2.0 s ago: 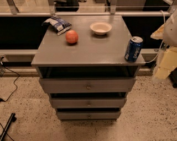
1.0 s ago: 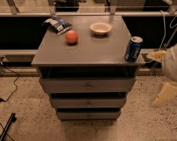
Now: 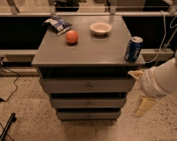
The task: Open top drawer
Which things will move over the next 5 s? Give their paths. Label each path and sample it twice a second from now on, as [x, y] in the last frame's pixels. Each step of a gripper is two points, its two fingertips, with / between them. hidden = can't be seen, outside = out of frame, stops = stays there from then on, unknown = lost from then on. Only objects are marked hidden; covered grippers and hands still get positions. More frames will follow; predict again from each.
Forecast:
grey top drawer: [88, 81] [88, 81] [88, 81] [88, 81] [88, 81] [88, 81] [88, 81] [88, 81] [88, 82] [88, 84] [88, 86]
robot gripper with yellow fingers: [128, 72]/[135, 116] [120, 79]/[124, 118] [115, 80]/[118, 115] [111, 78]/[114, 111] [109, 76]/[112, 107] [107, 73]/[110, 102] [107, 74]/[109, 100] [107, 76]/[109, 101] [106, 77]/[108, 101] [108, 80]/[110, 104] [110, 84]/[113, 109]

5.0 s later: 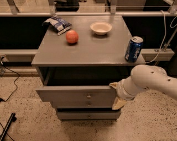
grey top drawer: [88, 86] [88, 88] [88, 91] [88, 91] [88, 91] [88, 91] [88, 91] [88, 91] [88, 92] [88, 94] [88, 98]
robot gripper with yellow fingers: [110, 84]/[113, 109] [113, 90]/[118, 116] [117, 96]/[125, 126] [118, 95]/[124, 124] [118, 95]/[124, 121] [114, 93]/[115, 98] [109, 87]/[109, 90] [105, 87]/[106, 90] [104, 91]/[105, 94] [106, 98]/[107, 101] [110, 105]/[112, 108]

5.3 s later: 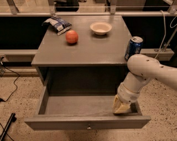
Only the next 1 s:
grey top drawer: [88, 101] [88, 105] [88, 106]
robot gripper with yellow fingers: [113, 110]/[115, 113] [118, 116]/[120, 120] [122, 114]/[125, 120]

